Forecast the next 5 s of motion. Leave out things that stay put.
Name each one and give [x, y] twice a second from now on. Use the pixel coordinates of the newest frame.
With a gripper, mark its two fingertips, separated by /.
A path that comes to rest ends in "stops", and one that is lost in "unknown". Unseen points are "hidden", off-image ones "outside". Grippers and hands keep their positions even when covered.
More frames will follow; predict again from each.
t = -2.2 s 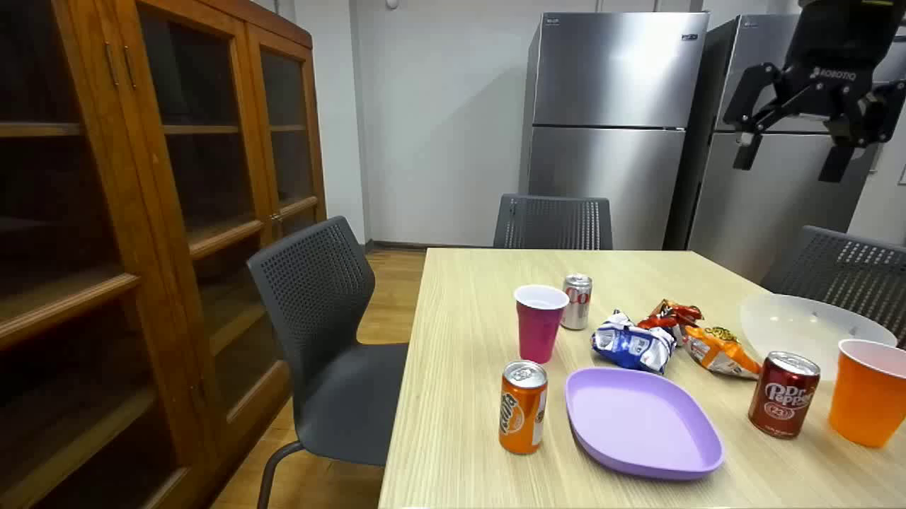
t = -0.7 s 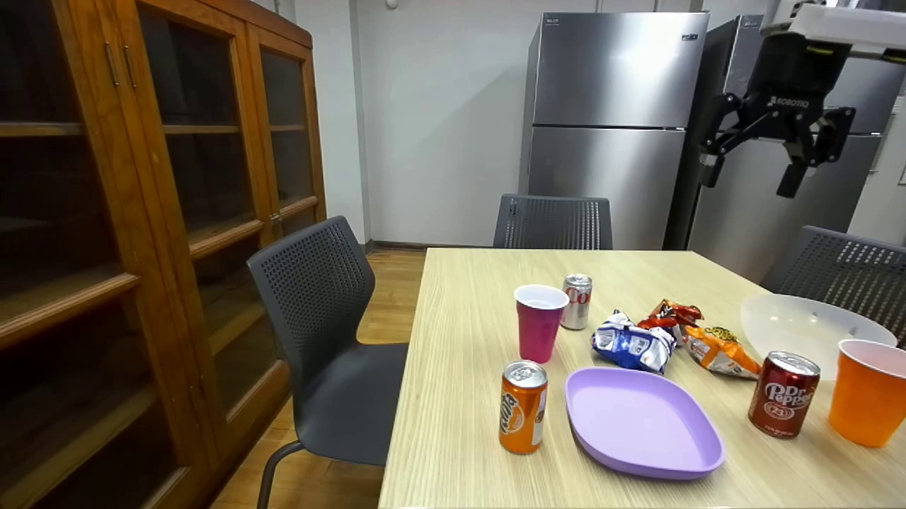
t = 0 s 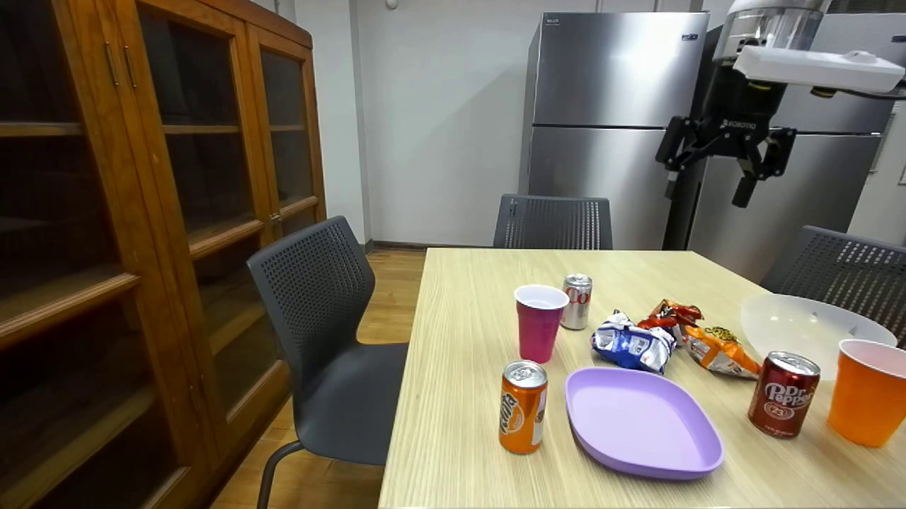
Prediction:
silver Diet Coke can: [576, 303] [576, 303] [576, 303] [576, 303] [576, 303] [576, 303] [576, 303] [576, 303] [575, 299] [574, 282] [582, 267]
gripper: [734, 205]/[673, 200] [695, 213]/[641, 210] [666, 226]/[616, 225] [640, 242]/[593, 242] [624, 260]/[578, 260] [614, 274]/[569, 274] [605, 284]/[562, 284] [599, 288]/[558, 288] [590, 291]/[562, 291] [587, 269]/[559, 269] [598, 254]/[568, 254]

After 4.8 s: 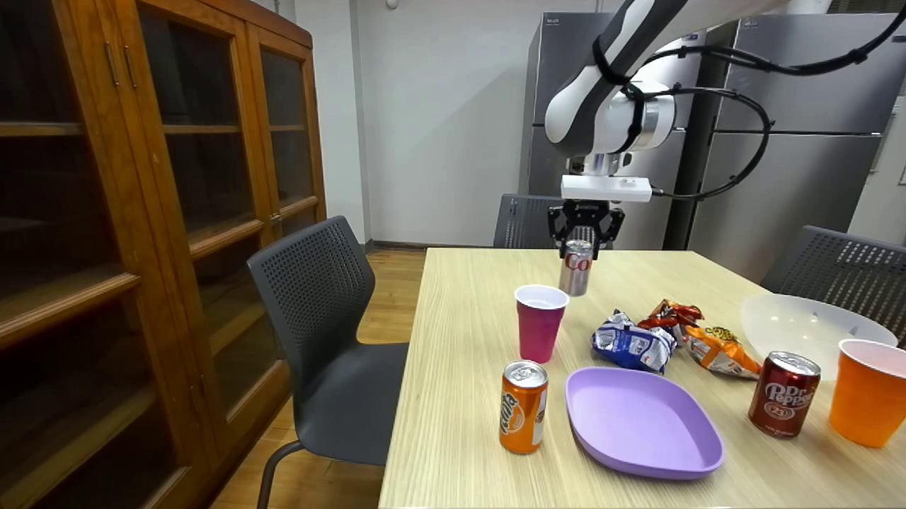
silver Diet Coke can: [575, 269] [594, 266] [621, 290] [642, 321] [653, 341] [653, 355] [650, 366] [646, 375] stops
gripper: [592, 258]/[563, 258] [611, 254]/[579, 253] [641, 275]/[605, 275] [665, 304]/[627, 306] [674, 324]/[634, 327] [673, 336]/[633, 339] [670, 351]/[630, 353] [674, 350]/[620, 353] [674, 317]/[613, 321] [659, 286]/[597, 292] [625, 280]/[563, 289]

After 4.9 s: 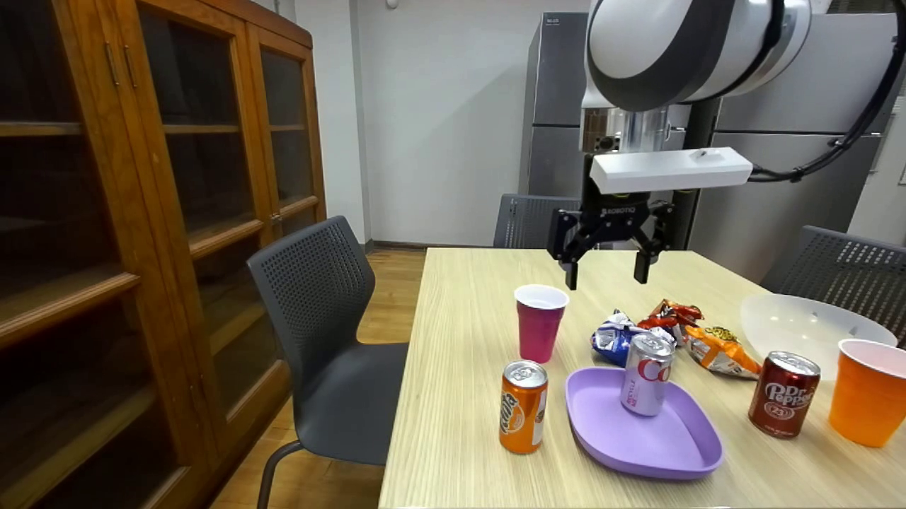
orange Fanta can: [522, 407] [522, 407] [522, 407] [522, 407] [522, 407] [522, 407] [522, 407] [523, 406] [527, 396] [535, 372] [545, 352]
gripper: [635, 280]/[573, 288] [591, 290]/[527, 301] [560, 317]/[492, 329] [549, 331]/[483, 341] [544, 350]/[481, 360] [547, 362]/[484, 372] [552, 373]/[488, 384] [552, 384]/[493, 395] [545, 385]/[501, 393] [544, 351]/[501, 356] [568, 339]/[524, 341]

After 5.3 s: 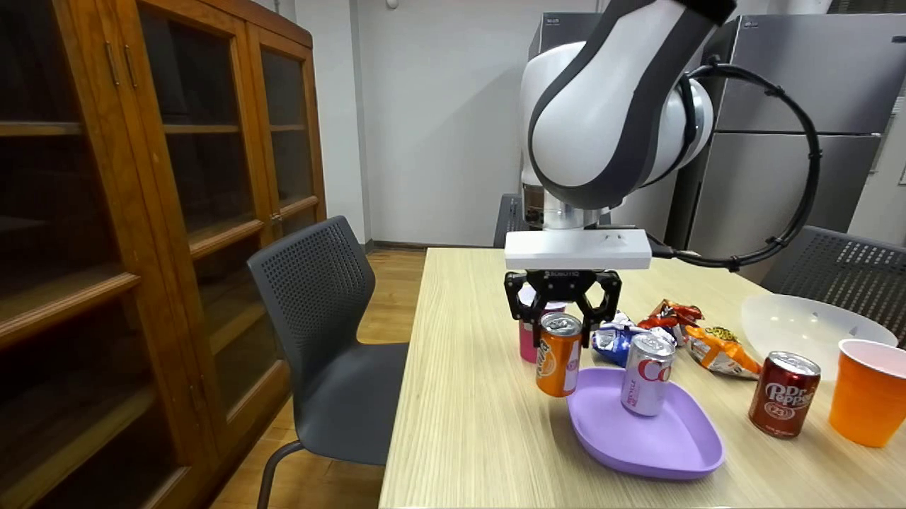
orange Fanta can: [558, 355] [582, 368] [602, 380] [609, 390] [610, 398] stops
gripper: [581, 344]/[537, 344] [607, 356]/[561, 356] [628, 371]/[581, 369] [634, 379]/[586, 375] [636, 386]/[588, 381] [649, 376]/[578, 370] [648, 339]/[578, 331] [675, 307]/[603, 298] [735, 295]/[659, 287] [810, 294]/[728, 287] [839, 297]/[755, 289]

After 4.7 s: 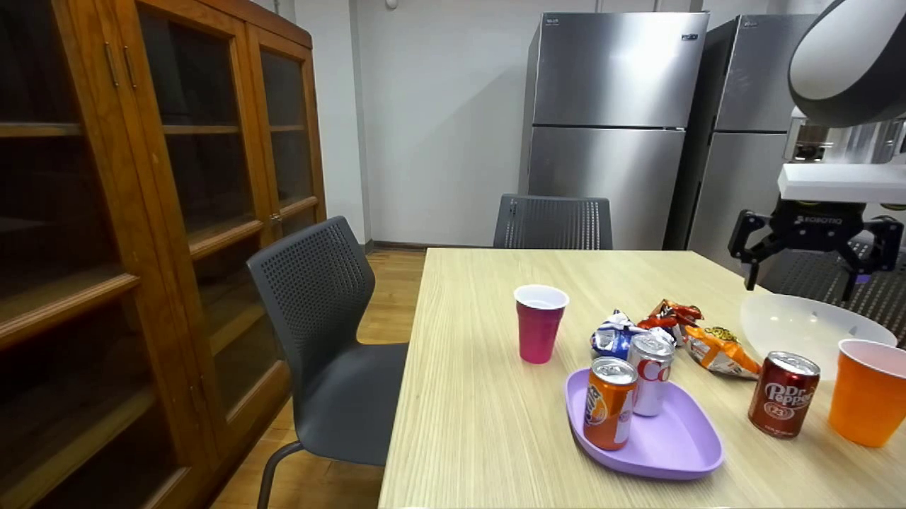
dark red Dr Pepper can: [783, 394] [783, 394] [783, 394] [783, 394] [783, 394] [783, 394] [783, 394] [782, 393] [778, 389] [772, 383] [767, 377]
gripper: [835, 296]/[751, 289] [839, 297]/[755, 290] [837, 330]/[754, 323] [855, 359]/[769, 350] [854, 381]/[769, 371] [834, 376]/[752, 363] [835, 375]/[753, 362] [817, 384]/[761, 375] [815, 388]/[759, 379] [836, 397]/[775, 388] [807, 367]/[751, 362]

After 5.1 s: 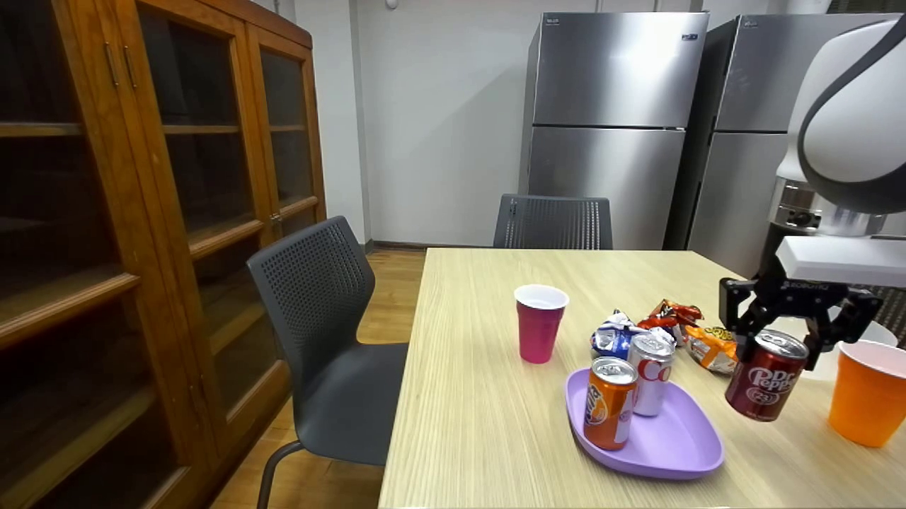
dark red Dr Pepper can: [766, 376] [721, 372] [698, 378] [692, 393] [692, 405] [688, 408] stops
gripper: [799, 364]/[744, 360] [749, 356]/[699, 355] [723, 359]/[676, 360] [717, 378]/[671, 381] [720, 389]/[675, 395] [716, 393]/[672, 399] [708, 390]/[664, 397] [716, 380]/[652, 389] [716, 369]/[651, 377] [721, 338]/[653, 340] [736, 300]/[671, 302]

